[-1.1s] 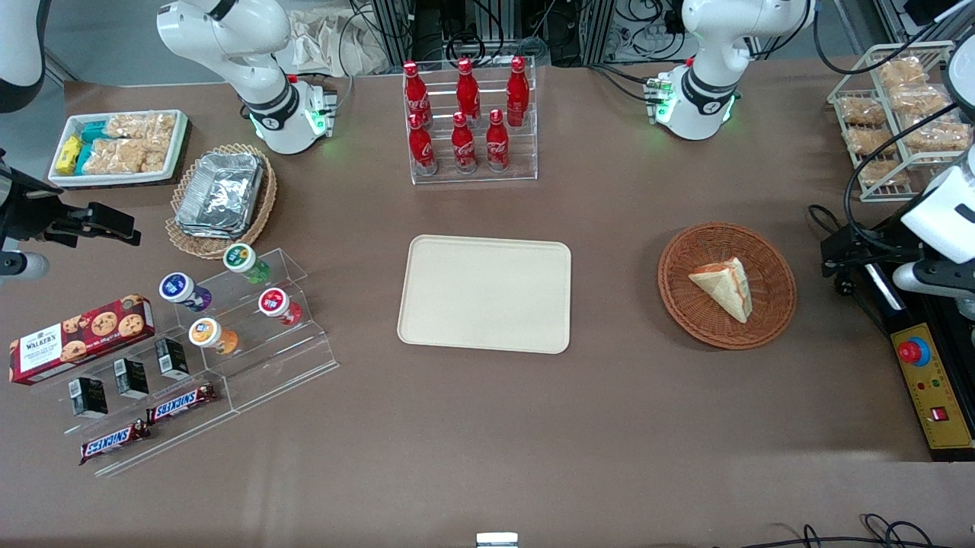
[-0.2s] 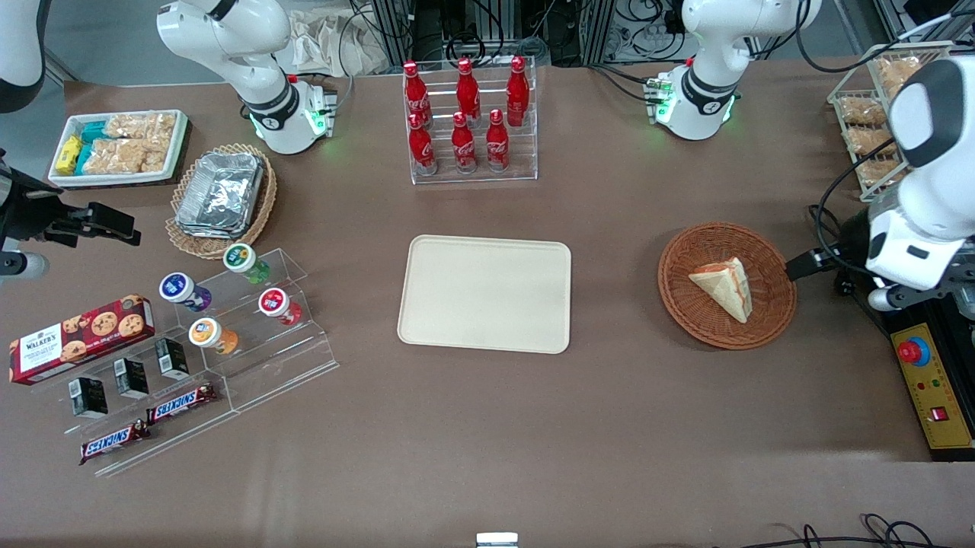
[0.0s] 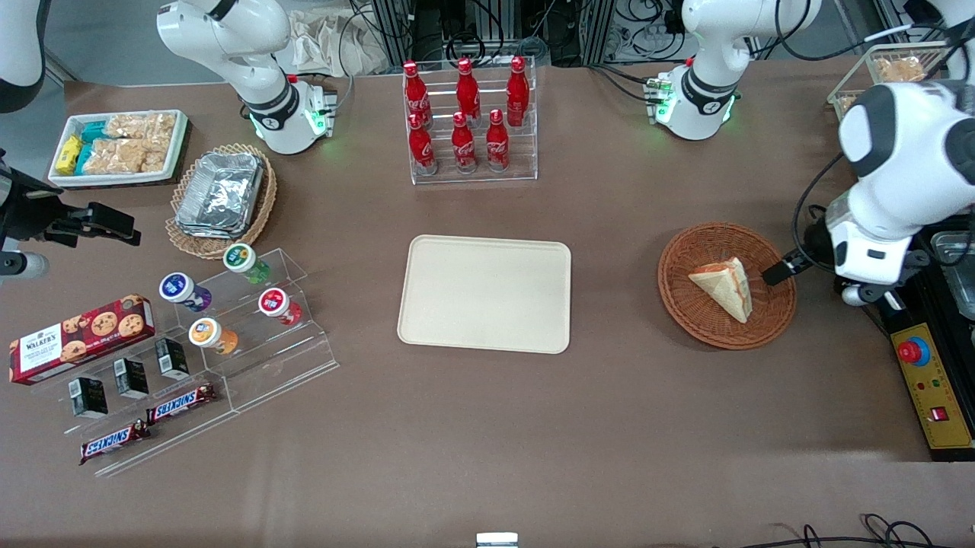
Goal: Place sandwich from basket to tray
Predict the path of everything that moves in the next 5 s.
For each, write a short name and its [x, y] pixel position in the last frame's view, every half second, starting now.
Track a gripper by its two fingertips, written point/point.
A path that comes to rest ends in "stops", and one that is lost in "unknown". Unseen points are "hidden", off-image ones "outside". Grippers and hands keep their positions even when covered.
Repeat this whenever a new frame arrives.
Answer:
triangular sandwich: [725, 286] [725, 286] [725, 286] [729, 287] [762, 286] [776, 270] [704, 266] [596, 293] [561, 303] [549, 306] [551, 307]
gripper: [769, 281]/[807, 257] [739, 278]/[766, 248] [717, 290]/[740, 260] [719, 287]/[731, 271] [756, 285]/[765, 276] [790, 256]/[803, 249] [688, 228]/[704, 227] [590, 267]/[603, 266] [558, 286]/[569, 286] [546, 289]/[556, 289] [540, 297]/[566, 295]

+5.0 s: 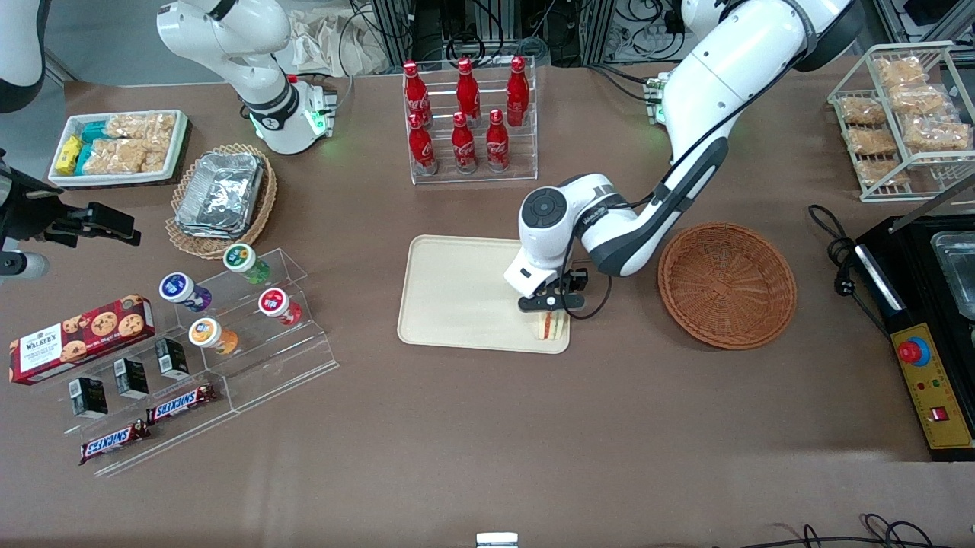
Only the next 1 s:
gripper: [541, 296]/[565, 295] [532, 305]/[573, 297] [625, 291]/[673, 273]

